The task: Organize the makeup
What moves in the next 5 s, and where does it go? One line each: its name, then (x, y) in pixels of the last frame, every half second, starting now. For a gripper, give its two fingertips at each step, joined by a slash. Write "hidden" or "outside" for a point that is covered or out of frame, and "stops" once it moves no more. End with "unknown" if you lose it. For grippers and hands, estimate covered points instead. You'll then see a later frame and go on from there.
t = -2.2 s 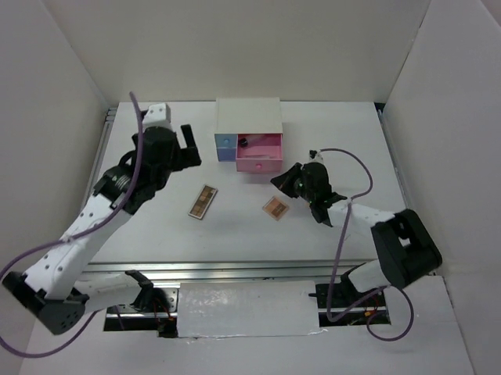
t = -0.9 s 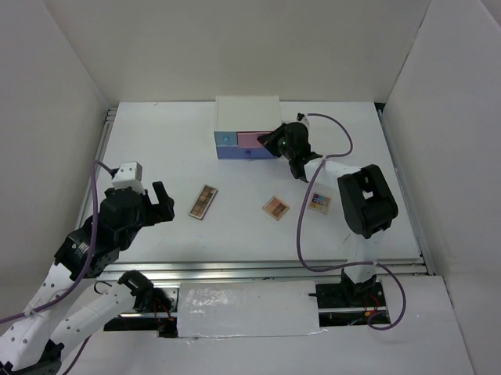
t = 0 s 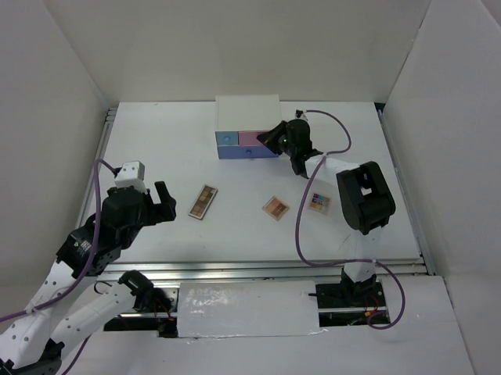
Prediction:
robot's right gripper: (260, 136)/(260, 136) (259, 134)/(259, 134) (259, 146)/(265, 154) (252, 153)/(256, 163) (250, 152)/(252, 160) (249, 149)/(251, 156) (249, 150)/(251, 155) (251, 151)/(252, 154) (254, 158)/(254, 158) (251, 153)/(252, 161) (250, 151)/(251, 159)

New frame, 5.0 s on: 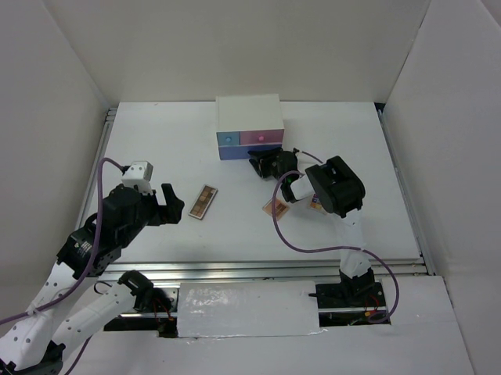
robot's right gripper: (250, 151)/(251, 159) (251, 151)/(251, 154) (252, 154)/(252, 154) (253, 148)/(253, 155) (252, 143)/(252, 150) (252, 145)/(252, 149) stops

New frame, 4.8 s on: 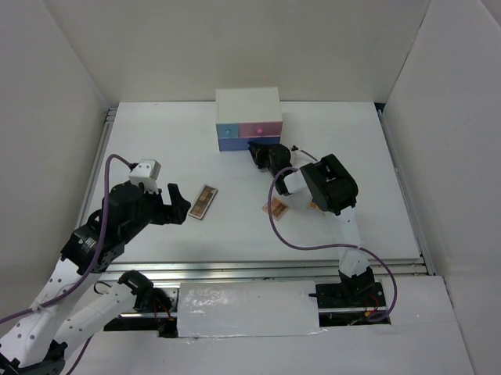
robot's left gripper: (162, 199)/(191, 202) (162, 199)/(190, 202) (175, 168)/(204, 166) (202, 105)/(226, 101) (206, 108)/(220, 106) (215, 107)/(220, 106) stops
robot's right gripper: (252, 142)/(252, 146) (254, 145)/(254, 147) (254, 142)/(254, 153) (254, 144)/(259, 161) (246, 137)/(254, 155) (251, 143)/(255, 156) (251, 142)/(252, 148) (251, 142)/(252, 147) (252, 142)/(253, 145) (254, 143)/(254, 146) (255, 146)/(256, 150)

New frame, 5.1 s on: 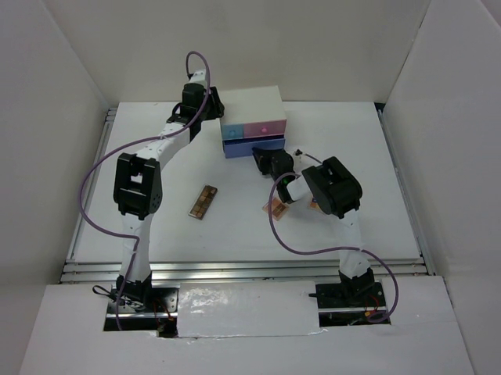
square brown eyeshadow palette: (276, 208) (276, 208) (276, 208) (276, 208) (276, 208) (276, 208) (275, 208) (272, 209) (262, 203) hidden hidden
robot's left gripper: (213, 109)/(224, 108) (209, 113)/(227, 111) (208, 118)/(230, 115) (203, 122)/(226, 118) (180, 135)/(205, 127) (168, 186)/(197, 184) (157, 200)/(187, 201) stops
robot's right gripper: (255, 149)/(256, 152) (255, 158)/(255, 161) (256, 166)/(256, 169) (255, 165)/(256, 178) (251, 157)/(258, 172) (256, 180)/(280, 173) (269, 213)/(288, 198) (265, 220)/(282, 205) (256, 211)/(269, 197) (227, 131)/(247, 126) (249, 153)/(267, 150)

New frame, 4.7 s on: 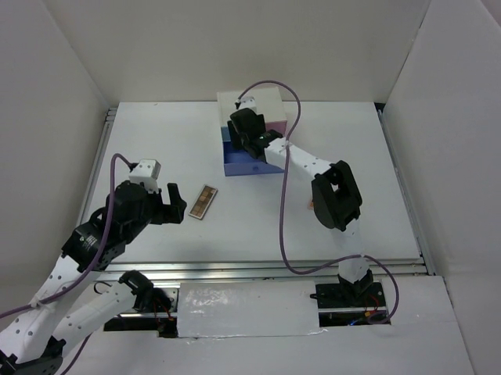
multicolour eyeshadow palette: (319, 202) (319, 202) (319, 202) (319, 202) (319, 202) (318, 202) (319, 203) (322, 204) (323, 205) (321, 203) (287, 170)
robot's left gripper: (157, 200)/(186, 202) (159, 200)/(188, 202) (159, 200)/(188, 203) (167, 200)/(195, 205) stops
robot's right gripper: (239, 141)/(258, 137) (247, 155)/(267, 152) (266, 144)/(292, 147) (301, 188)/(326, 196) (306, 193)/(329, 202) (310, 195)/(330, 205) (309, 197)/(332, 205) (311, 199)/(334, 207) (315, 200)/(338, 209) (312, 204)/(332, 211) (279, 173)/(299, 176)

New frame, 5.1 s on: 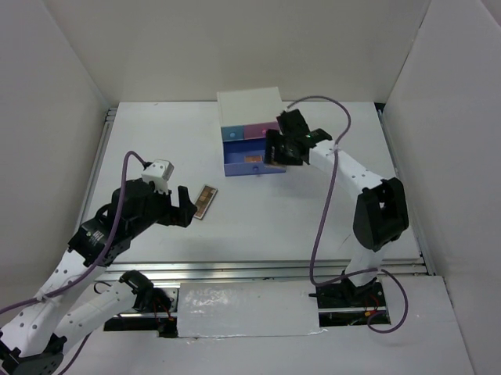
multicolour eyeshadow palette: (276, 159) (263, 146) (262, 154) (263, 155) (263, 155) (263, 155) (263, 155) stops
long brown eyeshadow palette: (203, 202) (203, 202) (203, 202) (203, 202) (202, 202) (209, 192) (233, 159) (252, 153) (247, 157) stops
robot's left gripper: (169, 200)/(197, 207) (165, 199)/(193, 204) (171, 202)/(199, 200) (191, 200)/(216, 198) (188, 205)/(213, 203) (200, 203)/(216, 203) (226, 152)/(242, 159) (250, 141)/(260, 153) (240, 135)/(257, 153) (198, 145)/(225, 142) (155, 193)/(184, 190)
robot's right gripper: (267, 161)/(288, 163) (251, 148)/(271, 147) (249, 150)/(274, 148) (253, 163)/(276, 159) (249, 174)/(269, 169) (250, 173)/(271, 168) (269, 165)/(292, 161) (278, 162)/(300, 157) (277, 157)/(300, 157) (283, 168)/(283, 168) (264, 167)/(264, 168)

